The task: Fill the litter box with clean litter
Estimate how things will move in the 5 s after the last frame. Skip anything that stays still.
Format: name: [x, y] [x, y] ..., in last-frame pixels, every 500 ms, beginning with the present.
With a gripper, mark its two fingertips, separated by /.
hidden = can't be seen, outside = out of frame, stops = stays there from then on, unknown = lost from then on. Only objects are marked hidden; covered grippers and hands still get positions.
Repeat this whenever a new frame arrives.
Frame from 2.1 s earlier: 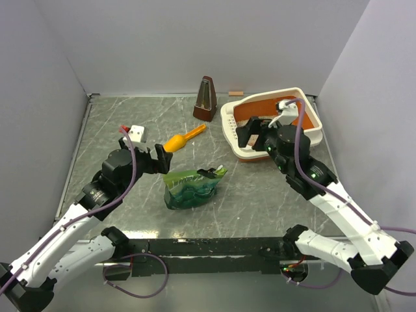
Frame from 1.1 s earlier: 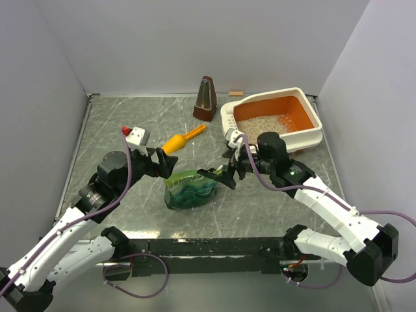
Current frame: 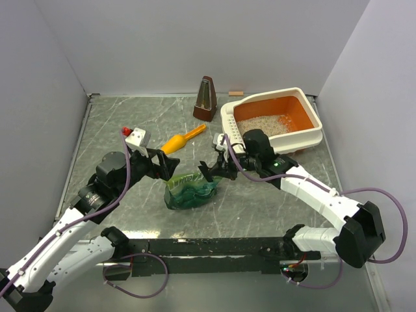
green litter bag: [191, 190] [192, 187] [192, 186] [192, 186] [192, 186] [192, 186] [192, 185] [192, 183] stops
black bag clip: [206, 171] [222, 154] [245, 173] [253, 199] [249, 201] [245, 203] stops
robot's left gripper: [158, 151]/[178, 159] [158, 151]/[178, 159] [158, 151]/[178, 159] [151, 157]/[173, 160] [152, 169]/[171, 164] [161, 184]/[176, 174] [168, 179]/[181, 169] [176, 164]/[178, 163] [179, 161]/[179, 161] [181, 167]/[181, 167] [181, 169]/[181, 169]
robot's right gripper: [210, 172]/[210, 172] [226, 156]/[227, 155] [249, 175]/[251, 174] [250, 197]/[258, 197] [245, 194]/[260, 193] [243, 195]/[258, 194] [241, 200]/[255, 199] [237, 200]/[251, 199] [221, 166]/[234, 159] [198, 166]/[199, 146] [196, 172]/[194, 166]

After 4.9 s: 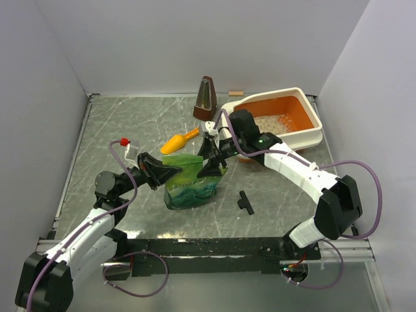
green litter bag: [191, 181] [192, 181] [192, 183] [192, 186] [192, 190] [192, 193] [192, 194] [192, 194] [191, 194] [188, 193] [180, 194]
robot's left gripper: [181, 168]/[181, 168] [178, 137]/[185, 153] [183, 157]/[192, 174] [191, 181]/[192, 183] [185, 186]/[185, 187] [182, 183]/[182, 184] [180, 183]/[181, 184] [180, 183]/[180, 184] [180, 183]/[180, 183] [179, 178]/[181, 181] [180, 172]/[184, 186]
robot's right gripper: [197, 176]/[194, 162] [196, 170]/[196, 170] [199, 173]/[199, 173] [201, 174]/[201, 174] [209, 172]/[211, 161] [214, 171]/[214, 171] [211, 172]/[211, 172] [210, 177]/[210, 177] [206, 179]/[206, 179] [200, 188]/[198, 178] [194, 195]/[191, 173]

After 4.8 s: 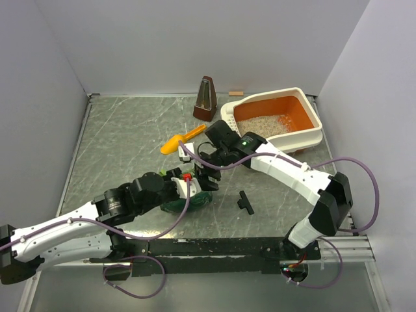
green litter bag: [185, 192] [173, 197] [168, 198] [167, 197] [161, 205] [151, 218] stops
yellow plastic scoop: [182, 140] [182, 140] [182, 140] [182, 140] [182, 140] [182, 140] [182, 140] [182, 140] [181, 141] [181, 144] [188, 150]
robot's left gripper: [180, 171]/[185, 182] [175, 174]/[178, 186] [166, 178]/[168, 184] [166, 178]/[170, 189] [155, 176]/[163, 193] [143, 159]/[156, 177] [147, 159]/[160, 178] [147, 160]/[161, 179] [153, 163]/[166, 182] [150, 166]/[163, 186] [150, 168]/[163, 188]
robot's right gripper: [198, 193]/[196, 175] [190, 196]/[187, 174] [184, 187]/[185, 165] [198, 137]/[214, 120] [185, 123]/[203, 114] [185, 128]/[204, 125] [185, 128]/[204, 129] [186, 129]/[204, 132] [182, 135]/[199, 138] [181, 141]/[188, 142] [182, 145]/[187, 145]

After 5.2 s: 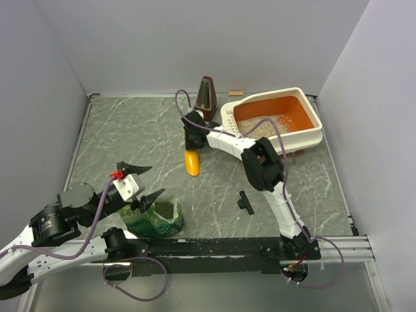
yellow plastic scoop: [191, 152] [205, 133] [214, 116] [211, 114] [206, 112] [193, 113] [180, 115] [174, 120] [179, 123] [197, 125] [188, 122]
robot's left gripper: [152, 168]/[165, 188] [165, 148]/[182, 167] [186, 134]/[202, 145] [187, 129]/[189, 131] [190, 136]/[186, 137] [191, 138]/[185, 137] [191, 141]/[184, 137] [189, 142]/[185, 138] [187, 144]/[184, 141] [185, 148]/[184, 146] [178, 142]/[177, 142]
robot's right gripper: [187, 149]/[192, 149] [205, 137]/[210, 136] [218, 102]/[221, 98] [221, 106]/[221, 102] [205, 111]/[203, 105] [189, 111]/[186, 105] [176, 116]/[173, 110] [170, 123]/[167, 116] [175, 126]/[172, 119] [196, 127]/[194, 120] [205, 152]/[203, 144]

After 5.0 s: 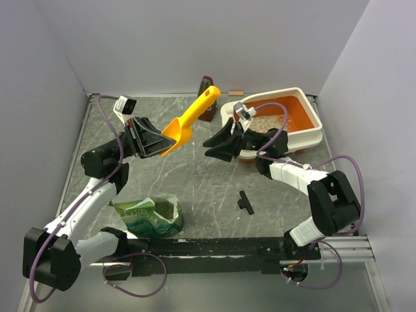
yellow plastic scoop: [188, 122] [199, 123] [194, 134] [193, 142] [195, 151] [195, 157] [196, 159] [198, 159] [202, 158] [220, 169] [225, 184]
robot's left gripper: [178, 142]/[177, 142] [178, 133]/[179, 134] [174, 142]/[175, 143] [172, 148]/[173, 149] [174, 155]/[175, 156] [176, 160]/[177, 162] [175, 161]/[176, 162] [176, 162]/[177, 163] [173, 153]/[180, 162] [143, 139]/[157, 148] [130, 176]/[140, 190]
robot's right gripper: [205, 152]/[203, 144] [210, 138]/[213, 132] [227, 134]/[245, 131] [235, 136]/[253, 135] [238, 139]/[251, 133] [227, 150]/[232, 142] [214, 157]/[217, 151] [214, 155]/[215, 151] [212, 155]/[214, 152] [232, 163]/[236, 161] [239, 180]/[242, 177]

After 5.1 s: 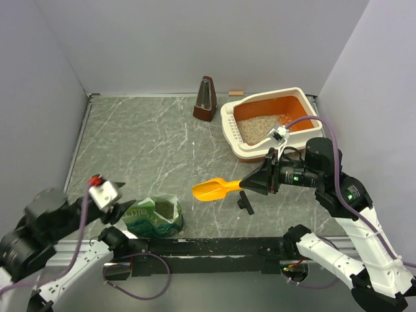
green litter bag: [150, 216] [150, 216] [151, 216] [153, 216] [155, 213] [160, 209] [170, 204] [181, 199] [181, 200] [176, 204] [169, 208]
yellow plastic scoop: [226, 187] [228, 195] [225, 198] [205, 196] [192, 190] [187, 185] [192, 181] [197, 178] [196, 185] [190, 192] [185, 195]
robot's left gripper: [125, 184]/[136, 199] [121, 193]/[132, 215] [131, 196]/[135, 205] [138, 198]/[138, 198] [141, 200]/[141, 200] [158, 179]/[158, 179] [165, 179]/[165, 179] [169, 187]/[169, 187] [177, 193]/[177, 193] [179, 198]/[179, 198] [173, 196]/[173, 196]
robot's right gripper: [239, 183]/[242, 180] [242, 192]/[244, 188] [239, 193]/[240, 190] [218, 186]/[221, 183] [188, 183]/[192, 181] [189, 174]/[195, 173] [198, 160]/[204, 158] [196, 168]/[202, 166] [202, 178]/[207, 177] [194, 189]/[198, 188] [181, 194]/[184, 195]

